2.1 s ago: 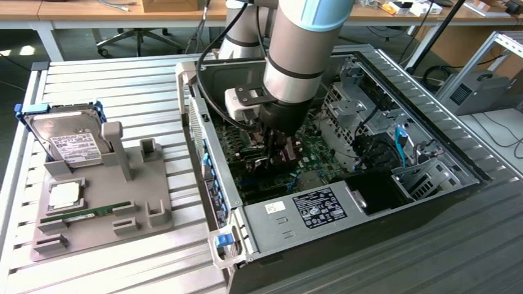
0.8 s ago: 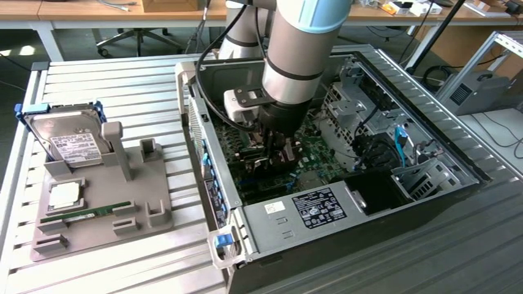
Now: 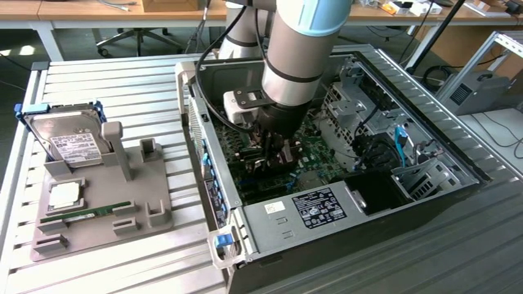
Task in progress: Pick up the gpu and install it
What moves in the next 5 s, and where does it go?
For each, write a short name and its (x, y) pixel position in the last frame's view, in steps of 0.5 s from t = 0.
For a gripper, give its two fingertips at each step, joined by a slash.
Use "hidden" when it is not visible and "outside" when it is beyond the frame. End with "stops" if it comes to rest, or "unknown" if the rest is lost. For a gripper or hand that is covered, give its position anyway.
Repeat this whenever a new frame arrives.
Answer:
gripper: (265, 156)/(268, 164) (264, 152)/(270, 167) (265, 148)/(271, 164) (267, 139)/(274, 155) (270, 128)/(277, 144) (271, 122)/(279, 138) (271, 121)/(279, 138) (271, 121)/(279, 138) (271, 122)/(279, 138) (275, 130)/(275, 131) (275, 130)/(275, 130)

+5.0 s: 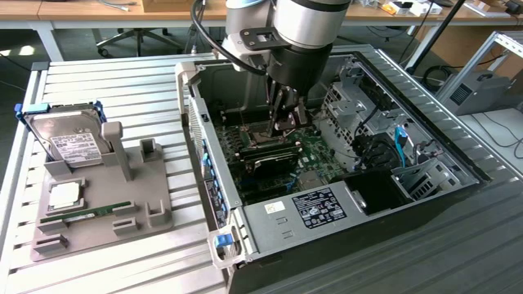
gripper: (275, 130)/(275, 130) (274, 133)/(274, 134) (272, 138)/(273, 138) (271, 142)/(271, 142) (271, 144)/(271, 144) (268, 143)/(268, 144) (266, 145)/(266, 145) (265, 148)/(265, 148) (264, 149)/(264, 149) (263, 152)/(263, 152) (263, 153)/(263, 153)

